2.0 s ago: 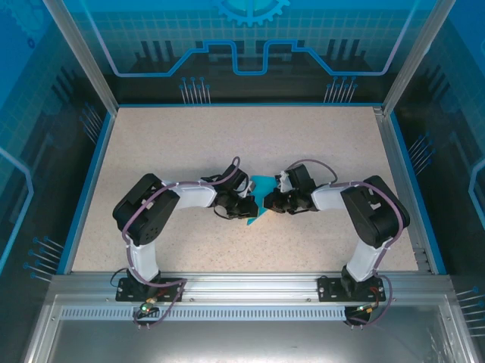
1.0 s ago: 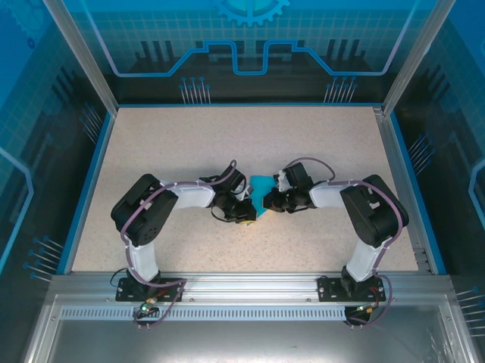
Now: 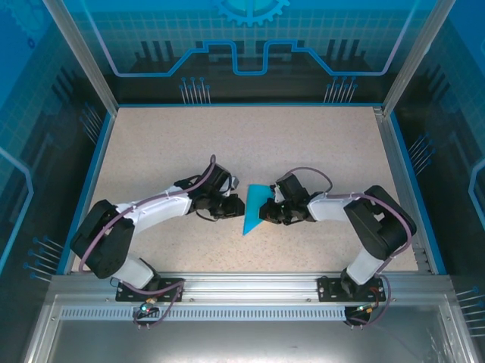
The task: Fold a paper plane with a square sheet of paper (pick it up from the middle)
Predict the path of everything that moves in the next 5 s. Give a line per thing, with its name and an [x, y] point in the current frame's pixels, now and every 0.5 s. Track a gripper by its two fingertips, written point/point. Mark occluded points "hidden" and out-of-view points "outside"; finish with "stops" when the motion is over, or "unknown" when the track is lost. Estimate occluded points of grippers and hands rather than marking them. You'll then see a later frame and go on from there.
robot's left gripper: [240, 214]/[243, 213] [250, 216]/[253, 216] [248, 216]/[251, 216] [247, 216]/[252, 215] [244, 215]/[251, 214] [243, 216]/[253, 217] [244, 219]/[257, 223] [243, 220]/[255, 225] [244, 220]/[253, 224] [248, 221]/[251, 223] [249, 223]/[250, 223]
robot's right gripper: [260, 216]/[261, 216] [270, 205]/[276, 208] [267, 207]/[274, 211] [260, 203]/[267, 206] [260, 198]/[267, 201] [258, 196]/[263, 198] [258, 194]/[260, 195] [257, 194]/[260, 195] [257, 194]/[260, 195] [257, 192]/[261, 194] [270, 186]/[276, 189]

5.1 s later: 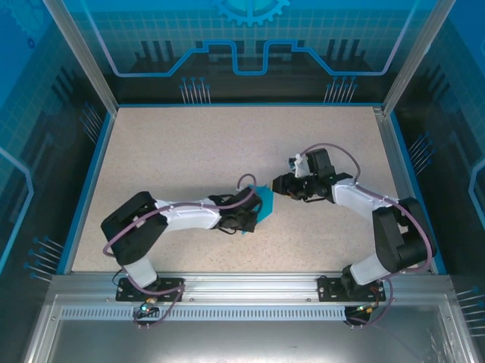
robot's right gripper: [271, 188]/[277, 191] [263, 205]/[265, 206] [255, 207]/[256, 207] [253, 206]/[255, 206] [253, 206]/[254, 207] stops

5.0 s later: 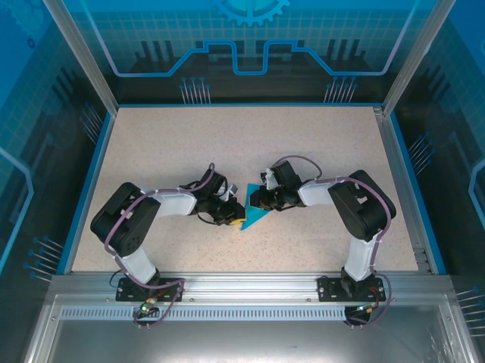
robot's left gripper: [244, 220]/[246, 219] [244, 222]/[244, 222] [243, 225]/[243, 225] [231, 224]/[234, 223] [249, 218]/[252, 217] [251, 221]/[252, 220] [249, 225]/[250, 224] [246, 228]/[248, 227] [243, 234]/[245, 233] [235, 245]/[237, 245] [228, 228]/[230, 227]

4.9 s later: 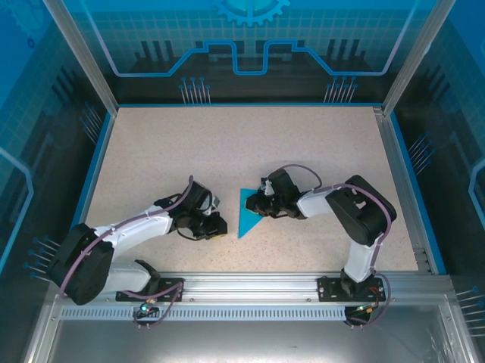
robot's left gripper: [224, 235]/[227, 234] [240, 219]/[242, 217] [242, 221]/[243, 221] [242, 222]/[242, 222] [242, 221]/[242, 221] [241, 222]/[241, 222] [240, 222]/[240, 222] [239, 221]/[239, 221] [238, 221]/[238, 221] [234, 222]/[234, 222] [242, 209]/[244, 208]
robot's right gripper: [246, 208]/[248, 209] [245, 207]/[248, 208] [245, 207]/[247, 208] [250, 202]/[250, 202] [247, 208]/[247, 208] [250, 200]/[251, 200] [256, 190]/[257, 191] [260, 177]/[261, 178] [245, 199]/[246, 199] [247, 204]/[247, 204] [247, 204]/[247, 204]

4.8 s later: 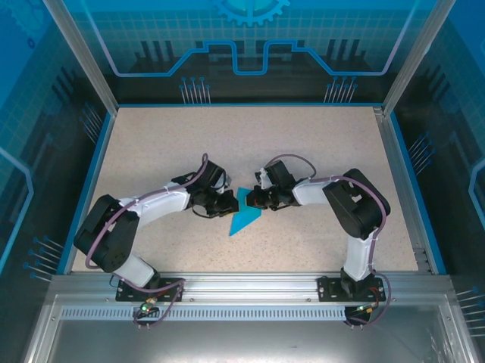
robot's left gripper: [236, 212]/[237, 211] [241, 220]/[243, 219] [238, 226]/[240, 225] [229, 237]/[232, 236] [217, 242]/[220, 241] [227, 214]/[232, 213] [231, 206]/[239, 203] [231, 208]/[238, 206] [232, 211]/[238, 209] stops
robot's right gripper: [247, 204]/[247, 204] [247, 204]/[247, 204] [247, 205]/[247, 205] [247, 205]/[247, 205] [246, 205]/[247, 205] [246, 207]/[249, 206] [261, 207]/[270, 209] [259, 209]/[267, 212] [257, 212]/[264, 215] stops

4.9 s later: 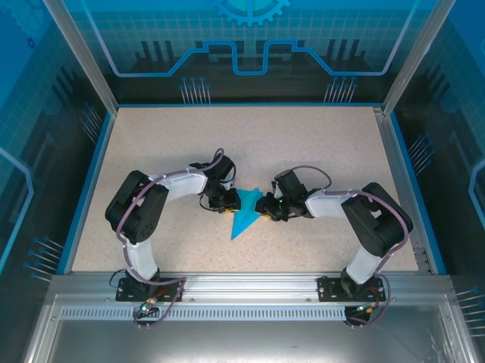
robot's right gripper: [256, 211]/[261, 214] [252, 207]/[258, 210] [249, 204]/[257, 208] [250, 203]/[258, 207] [249, 208]/[257, 212] [247, 206]/[255, 210] stops

